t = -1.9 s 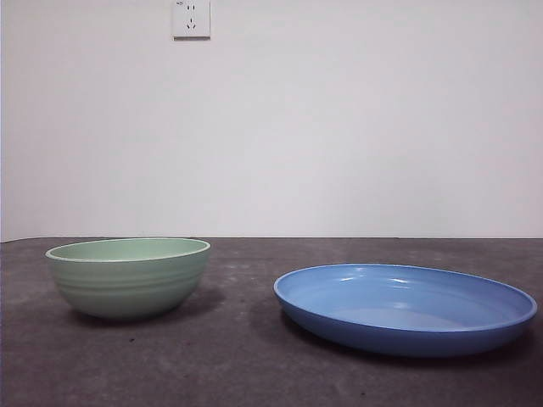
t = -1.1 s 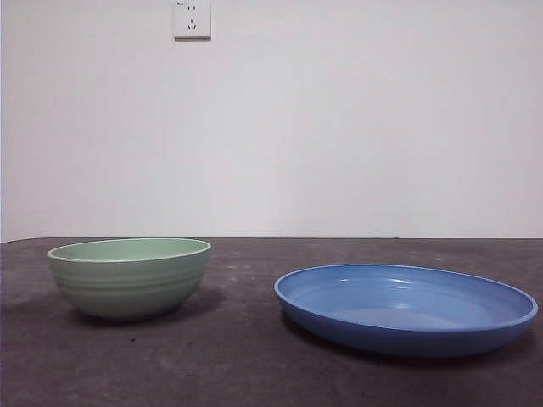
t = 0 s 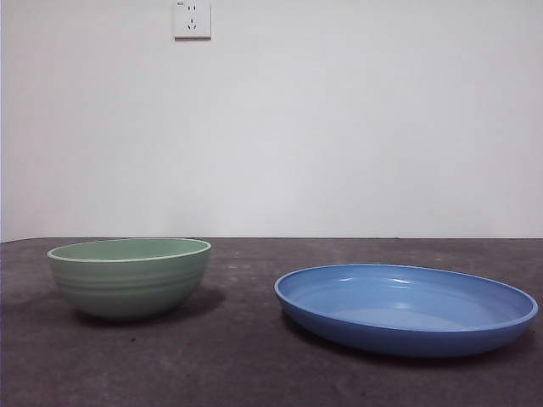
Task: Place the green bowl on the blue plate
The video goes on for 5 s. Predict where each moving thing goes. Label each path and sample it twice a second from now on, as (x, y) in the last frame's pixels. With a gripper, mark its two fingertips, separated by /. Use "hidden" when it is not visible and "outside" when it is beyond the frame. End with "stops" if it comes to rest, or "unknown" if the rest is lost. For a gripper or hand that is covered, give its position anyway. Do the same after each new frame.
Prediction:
green bowl: (129, 278) (129, 278) (129, 278) (129, 278) (129, 278) (128, 277) (162, 245) (301, 175) (385, 276) (397, 275) (395, 282)
left gripper: outside (81, 7)/(84, 3) (60, 44)/(67, 38) (22, 130)/(100, 74) (14, 241)/(99, 210) (35, 282)/(100, 258) (91, 240)/(108, 236) (231, 172)/(241, 168) (306, 254)/(318, 252) (314, 249)/(333, 246) (279, 200)/(364, 182)

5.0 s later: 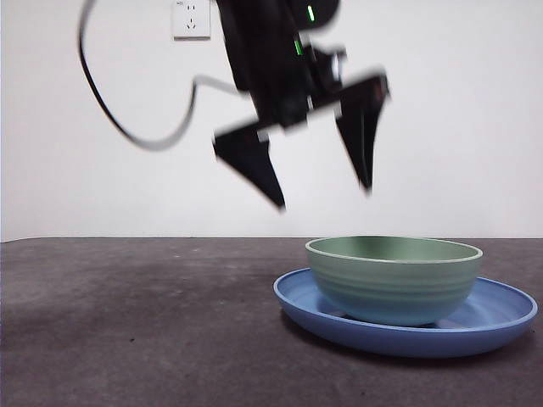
green bowl: (395, 282) (395, 282) (395, 282) (395, 282) (395, 282) (395, 282) (393, 282) (387, 251) (291, 230) (247, 271) (249, 278)
blue plate: (406, 309) (406, 309) (406, 309) (406, 309) (406, 309) (406, 309) (405, 309) (396, 278) (297, 256) (254, 299) (255, 307)
left gripper: (283, 208)/(368, 190) (202, 8)/(255, 0) outside outside outside outside outside outside outside outside outside
right gripper: outside outside outside outside (473, 103)/(541, 142) (476, 235)/(520, 272) (477, 294)/(503, 305) (472, 273)/(491, 275) (380, 249)/(394, 248) (343, 285)/(360, 284) (353, 240)/(391, 252)

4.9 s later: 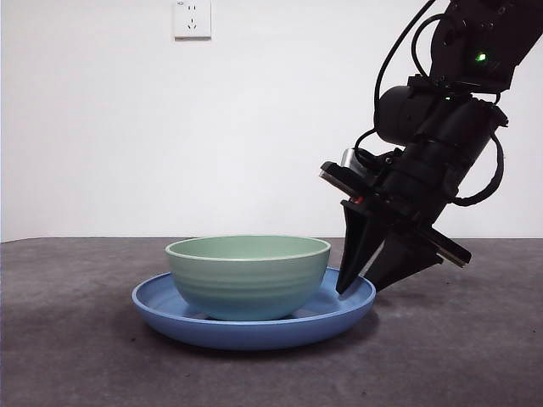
right gripper: (339, 293)/(367, 293) (387, 110)/(451, 149) outside outside outside outside outside outside outside outside outside

